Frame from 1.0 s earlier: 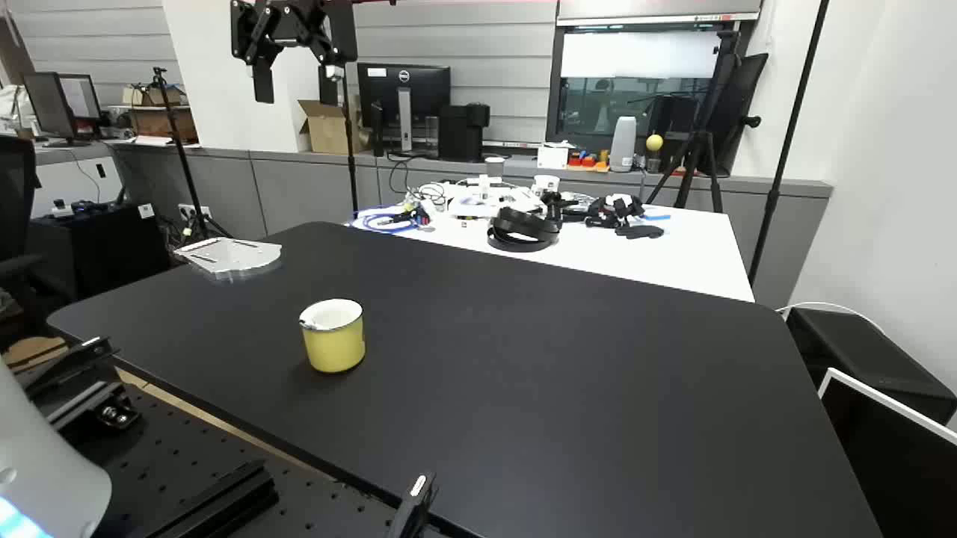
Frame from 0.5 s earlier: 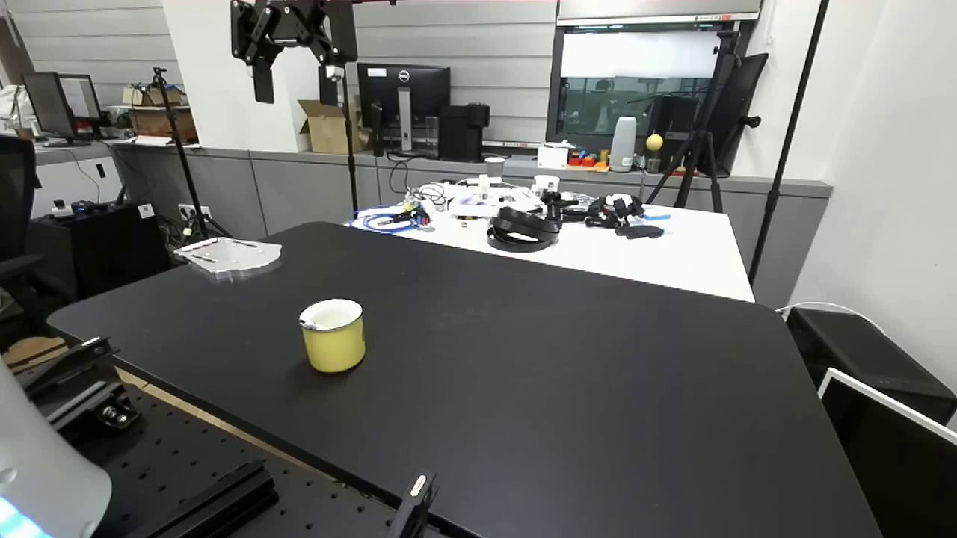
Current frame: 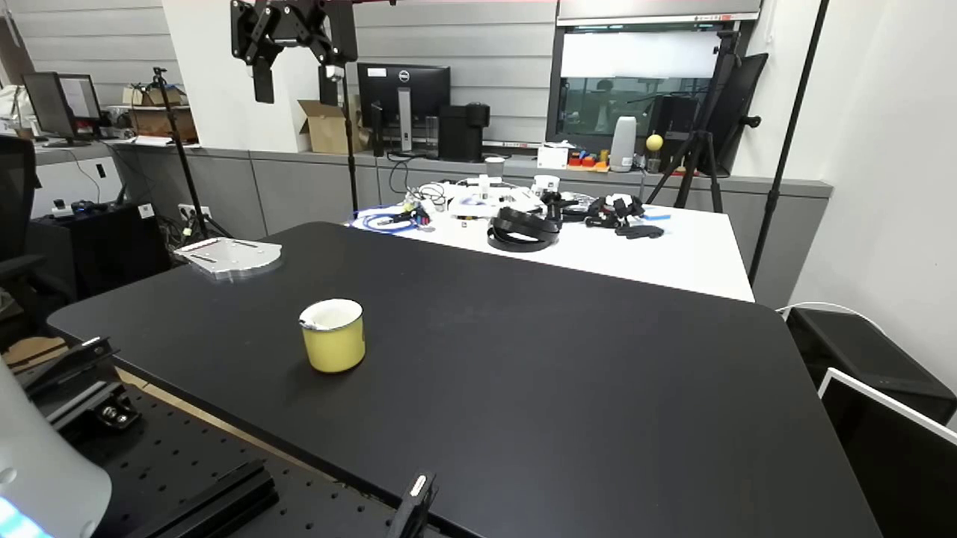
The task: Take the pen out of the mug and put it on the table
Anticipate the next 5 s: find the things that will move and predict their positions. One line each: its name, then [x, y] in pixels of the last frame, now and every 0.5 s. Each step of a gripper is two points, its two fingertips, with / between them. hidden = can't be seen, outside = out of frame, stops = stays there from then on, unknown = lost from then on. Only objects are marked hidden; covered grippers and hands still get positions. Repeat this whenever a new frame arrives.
gripper: [329, 104]/[270, 102] [329, 104]/[270, 102] [333, 121]/[275, 118] [337, 163]/[282, 156] [329, 206]/[283, 194] [338, 244]/[294, 228] [352, 270]/[309, 254] [342, 298]/[300, 280] [333, 310]/[294, 289] [330, 324]/[294, 300] [329, 330]/[293, 306]

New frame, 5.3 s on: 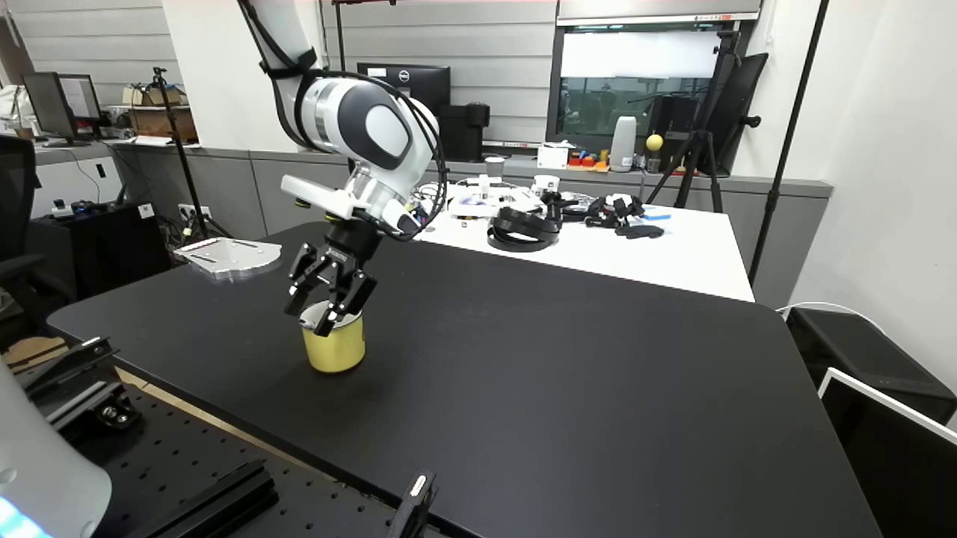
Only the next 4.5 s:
white pen with black cap: [323, 335] [322, 333] [322, 332] [313, 287] [301, 229] [305, 206] [311, 239] [316, 263] hidden hidden
gripper: [323, 334]/[294, 314] [312, 333]/[302, 326] [309, 326]/[303, 322] [299, 282]/[293, 277] [284, 219]/[278, 214] [293, 204]/[284, 201] [300, 236]/[292, 234] [312, 297]/[305, 297] [319, 329]/[301, 327] [330, 318]/[293, 315]

